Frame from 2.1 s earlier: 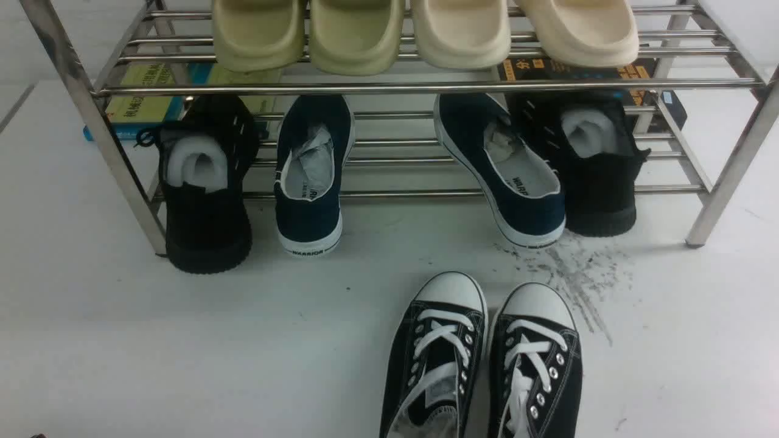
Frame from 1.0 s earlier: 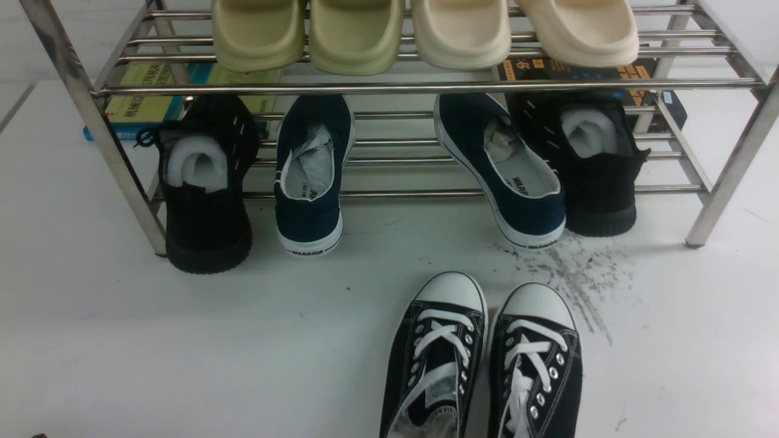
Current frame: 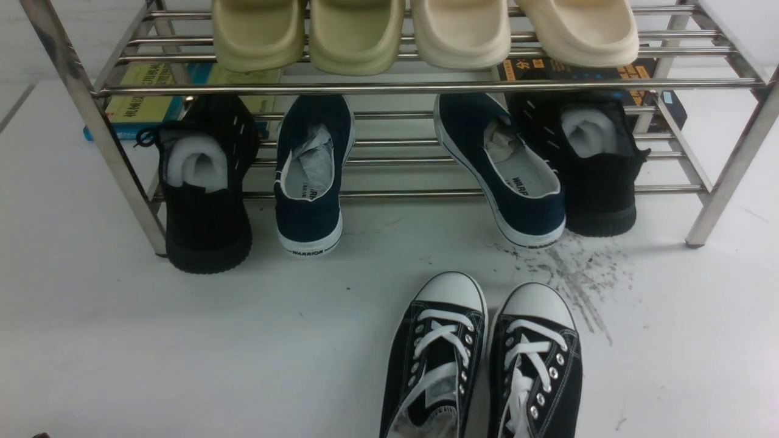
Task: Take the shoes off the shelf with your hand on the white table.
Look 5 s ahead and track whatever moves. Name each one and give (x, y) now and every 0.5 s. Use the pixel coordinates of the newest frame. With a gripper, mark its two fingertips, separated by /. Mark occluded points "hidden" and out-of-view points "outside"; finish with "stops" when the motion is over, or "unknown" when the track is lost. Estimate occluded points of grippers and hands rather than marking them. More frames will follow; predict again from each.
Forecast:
navy slip-on shoe: (313, 170) (313, 170) (313, 170) (313, 170) (313, 170) (313, 170) (313, 170) (313, 170) (312, 170) (315, 178) (325, 216)
robot's left gripper: outside outside outside/(84, 433) (45, 396)/(46, 396) (99, 299)/(110, 296) (157, 212)/(188, 200) (254, 186)/(286, 184) (251, 179)/(280, 178) (263, 177)/(290, 174) (294, 190)/(298, 190) (286, 163)/(291, 163)

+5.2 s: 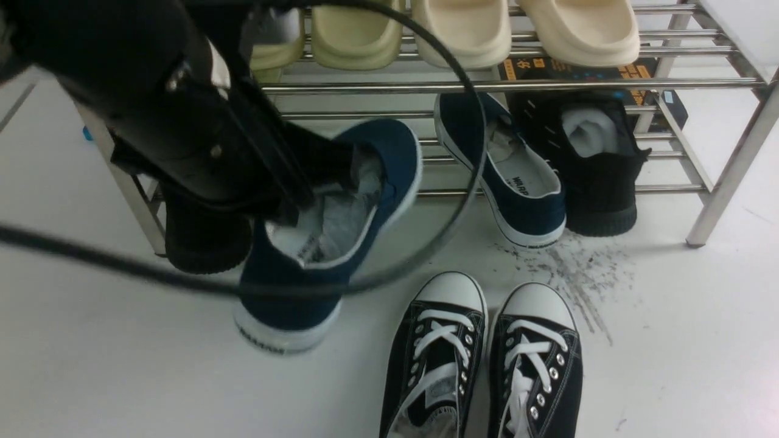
navy slip-on shoe: (330, 234) (302, 294) (273, 355) (241, 361) (223, 365) stops
navy slip-on shoe: (502, 167) (502, 167) (502, 167) (502, 167) (502, 167) (502, 167) (502, 167) (502, 167) (502, 167) (502, 167) (452, 211)
robot's left gripper: (286, 218)/(292, 218) (223, 381)/(228, 380) (212, 422)/(217, 420) (193, 408)/(199, 406) (163, 423)/(169, 422) (153, 425)/(180, 422) (93, 322)/(135, 322) outside outside outside outside
robot's right gripper: outside outside outside outside outside outside (752, 400)/(760, 393) (656, 385)/(657, 384) (514, 260)/(520, 256) (489, 205)/(525, 183) (504, 207)/(508, 203)

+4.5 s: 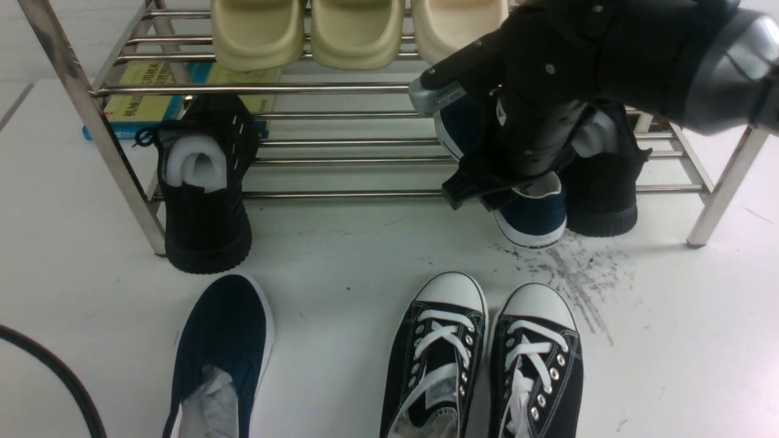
navy slip-on shoe: (502, 167) (452, 211) (403, 256) (363, 307) (337, 355) (324, 350) (328, 353) stops
robot's left gripper: outside outside outside outside outside/(6, 437) outside/(5, 434) outside/(5, 433) outside/(6, 432) outside/(7, 432) outside/(6, 429) outside
robot's right gripper: (489, 205)/(525, 183) (504, 207)/(508, 203) (451, 234)/(455, 231) (367, 345)/(374, 342) (319, 418)/(326, 416) (278, 400)/(287, 398) outside (285, 436)/(332, 405) (571, 190)/(571, 190) outside outside

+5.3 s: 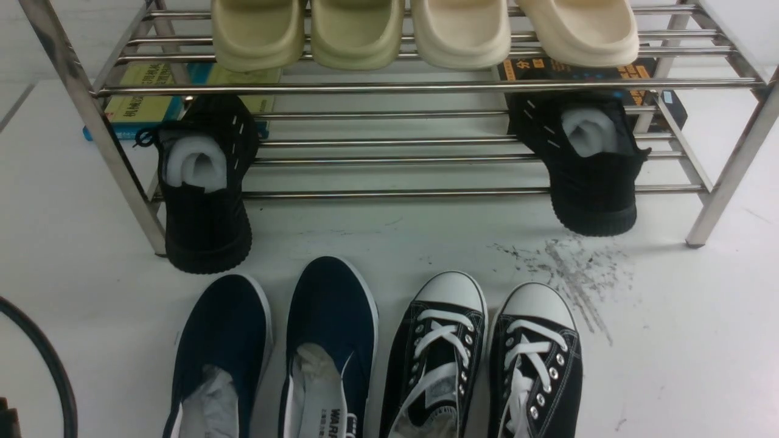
robot's left gripper: outside outside outside/(0, 431) outside outside (67, 411)/(67, 411) (202, 385)/(202, 385) (195, 389)/(196, 389) (82, 437)/(85, 436) outside outside

